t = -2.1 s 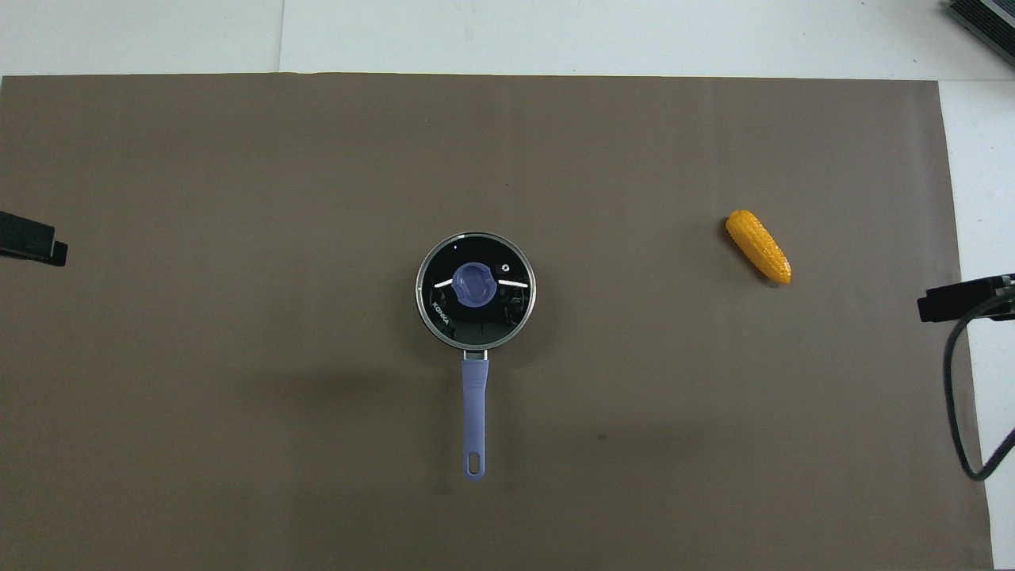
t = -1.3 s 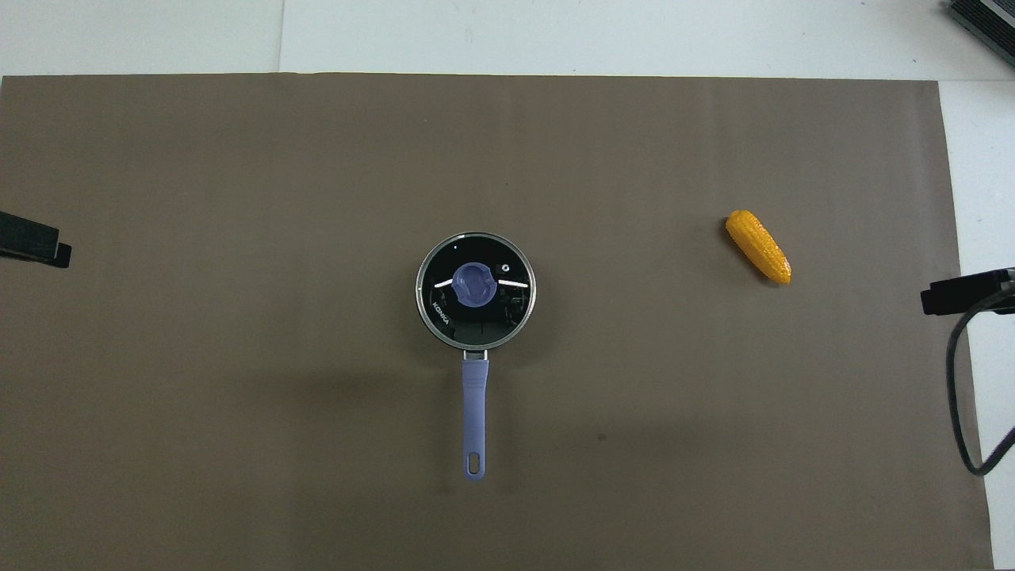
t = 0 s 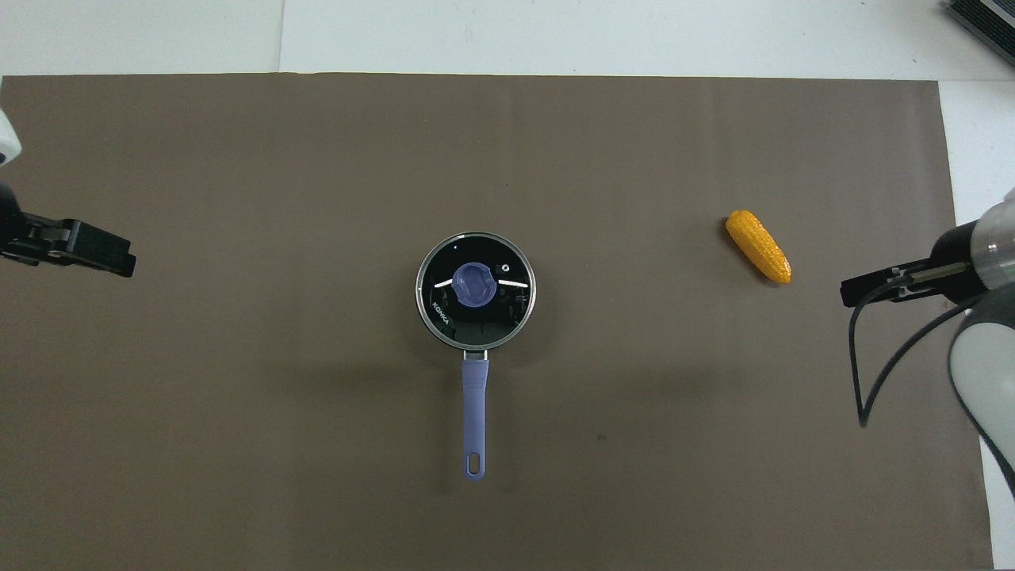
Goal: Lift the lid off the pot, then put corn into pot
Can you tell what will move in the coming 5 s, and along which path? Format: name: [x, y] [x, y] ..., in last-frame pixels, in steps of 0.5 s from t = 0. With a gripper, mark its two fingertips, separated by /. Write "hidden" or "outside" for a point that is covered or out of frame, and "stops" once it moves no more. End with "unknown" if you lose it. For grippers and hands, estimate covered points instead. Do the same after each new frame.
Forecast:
glass lid with blue knob: [476, 290] [476, 290] [476, 290] [476, 290] [476, 290] [476, 290] [476, 290] [476, 290] [475, 290] [471, 288] [454, 281]
yellow corn cob: [758, 247] [758, 247] [758, 247] [758, 247] [759, 246] [760, 244] [760, 244] [760, 244] [761, 243] [774, 234] [803, 238]
robot's left gripper: [117, 264]/[28, 255] [216, 267]/[133, 254] [324, 275]/[247, 264] [415, 273]/[345, 267] [469, 267]/[403, 271] [496, 279]/[432, 285] [498, 284]/[435, 291] [501, 287]/[440, 295] [502, 285]/[440, 293] [482, 285]/[450, 289] [464, 280]/[434, 283]
robot's right gripper: [921, 283]/[844, 296] [846, 250]/[789, 276] [797, 232]/[757, 269] [783, 227]/[746, 264] [773, 226]/[740, 259] [762, 236]/[747, 250] [762, 236]/[747, 250] [761, 236]/[746, 250] [761, 237]/[747, 250] [773, 226]/[758, 240] [803, 228]/[786, 244]

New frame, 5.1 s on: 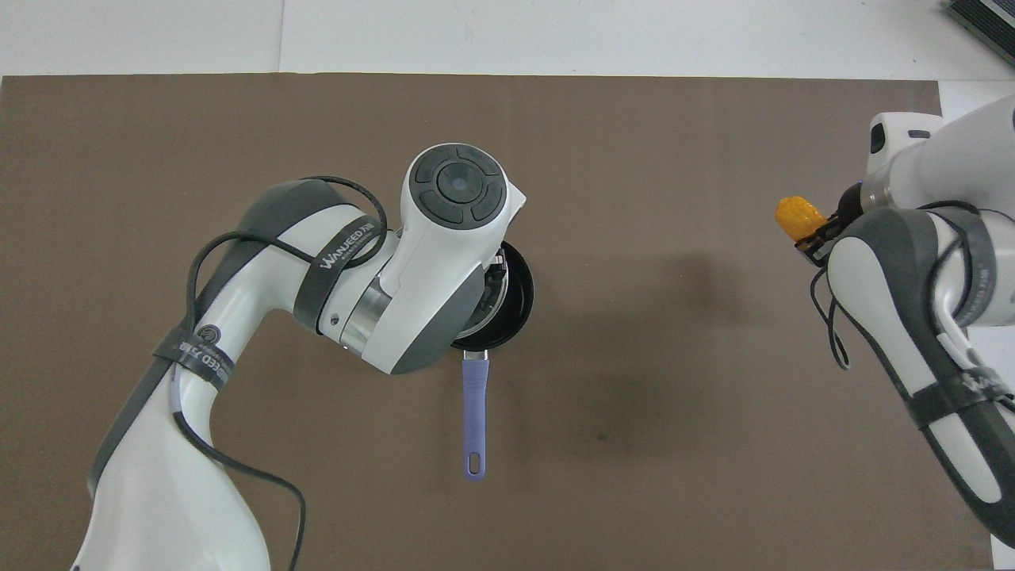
glass lid with blue knob: [447, 279] [365, 247] [263, 239] [209, 271] [178, 314] [174, 320] [172, 320] [163, 328] [171, 327] stops
yellow corn cob: [814, 241] [845, 259] [717, 273] [589, 269] [487, 257] [473, 270] [471, 282] [473, 291] stops
robot's left gripper: [456, 277]/[427, 281] [381, 247]/[349, 253] [269, 239]/[235, 247] [198, 275]/[163, 282] [191, 315]/[158, 323] [172, 320]/[142, 334] [188, 311]/[163, 328] [170, 316]/[145, 336] [178, 300]/[129, 339] [181, 279]/[120, 308] [176, 273]/[106, 289]
robot's right gripper: [819, 233]/[801, 249] [843, 251]/[820, 266] [702, 275]/[675, 282] [565, 274]/[539, 277] [482, 261]/[458, 265] [485, 278]/[462, 281] [478, 301]/[456, 305] [482, 294]/[459, 298] [483, 290]/[461, 294] [498, 289]/[450, 297] [513, 275]/[454, 284]

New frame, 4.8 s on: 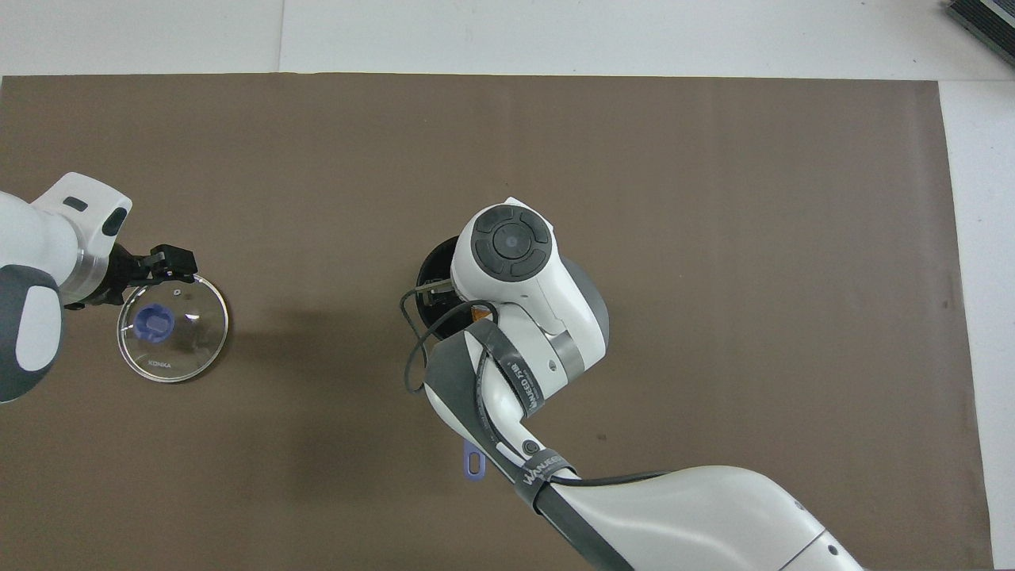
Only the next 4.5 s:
robot's left gripper: [183, 273]/[117, 294] [154, 278]/[77, 284] [113, 277]/[26, 277] [81, 275]/outside [76, 278]/outside stops
robot's right gripper: [504, 284]/[447, 294] [585, 257]/[519, 261] [759, 241]/[686, 233] [878, 242]/[798, 231] [949, 273]/[858, 259] [967, 279]/[873, 270] [1006, 288]/[909, 288] [1013, 285]/[916, 290] stops

